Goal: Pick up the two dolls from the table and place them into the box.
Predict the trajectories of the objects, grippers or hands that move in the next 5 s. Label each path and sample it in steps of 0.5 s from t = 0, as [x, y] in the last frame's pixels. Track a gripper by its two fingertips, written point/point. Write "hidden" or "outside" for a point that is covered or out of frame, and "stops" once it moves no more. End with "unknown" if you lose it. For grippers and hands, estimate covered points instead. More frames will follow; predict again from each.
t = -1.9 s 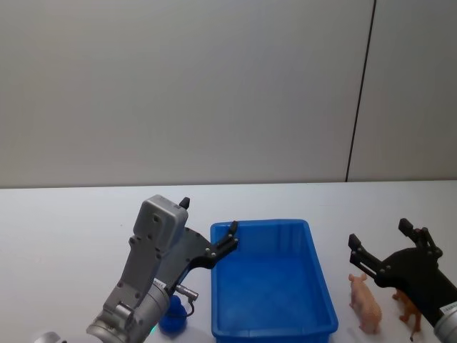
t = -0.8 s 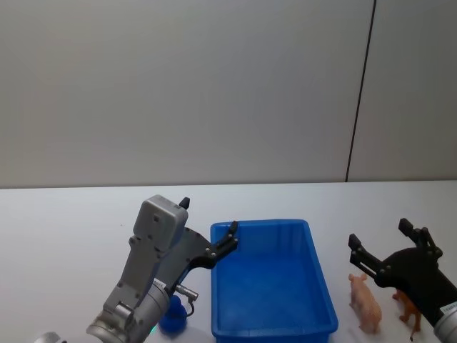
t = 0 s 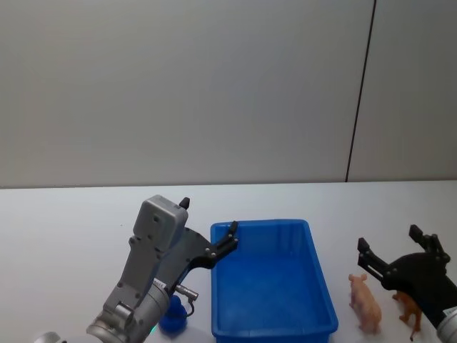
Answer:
brown toy lion: [408, 297] [408, 297] [408, 297] [408, 297] [407, 294] [406, 275] [382, 245] [333, 237] [278, 280] [255, 282] [255, 282]
robot's right gripper: [360, 243]/[409, 230] [378, 258]/[428, 248] [389, 275]/[438, 266] [395, 290]/[442, 282] [398, 299]/[426, 295] [400, 285]/[415, 283] [377, 251]/[392, 248] [330, 243]/[344, 239] [285, 257]/[309, 246] [290, 259]/[331, 242] [326, 259]/[369, 246]

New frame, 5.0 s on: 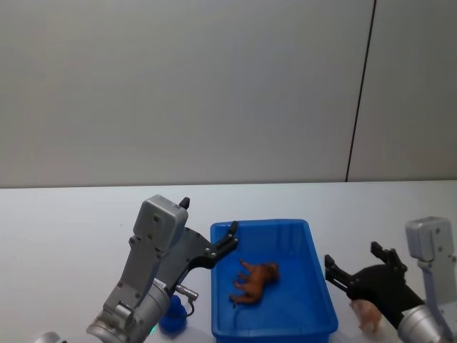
pink toy pig: [365, 303] [365, 303] [364, 294] [363, 285] [363, 276] [336, 255] [305, 267] [270, 305] [258, 314] stops
robot's left gripper: [185, 201]/[231, 224] [185, 201]/[231, 224] [185, 201]/[231, 224] [185, 201]/[231, 224] [185, 201]/[231, 224] [185, 201]/[231, 224] [185, 201]/[231, 224] [185, 201]/[231, 224] [185, 201]/[231, 224] [186, 201]/[231, 224] [173, 211]/[219, 231]
robot's right gripper: [326, 259]/[369, 246] [346, 280]/[390, 268] [347, 302]/[388, 291] [350, 306]/[373, 300] [353, 282]/[369, 277] [333, 251]/[350, 245] [297, 253]/[312, 245] [280, 261]/[313, 244] [307, 255]/[349, 240] [337, 254]/[382, 243] [346, 254]/[392, 244]

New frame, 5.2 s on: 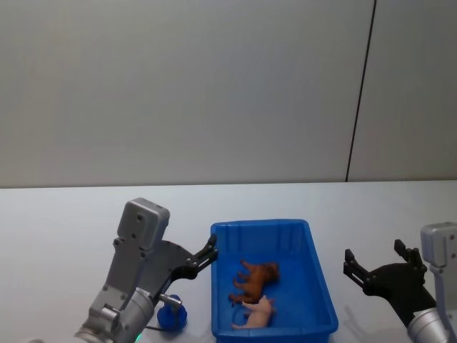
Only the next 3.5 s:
round blue toy: [172, 314] [172, 314] [172, 314] [172, 314] [174, 306] [183, 281] [203, 269] [229, 283]
robot's left gripper: [164, 219]/[209, 237] [148, 247]/[192, 262] [148, 274]/[190, 289] [157, 290]/[186, 302] [167, 293]/[179, 298] [178, 264]/[186, 267] [204, 244]/[209, 246] [237, 235]/[250, 244]

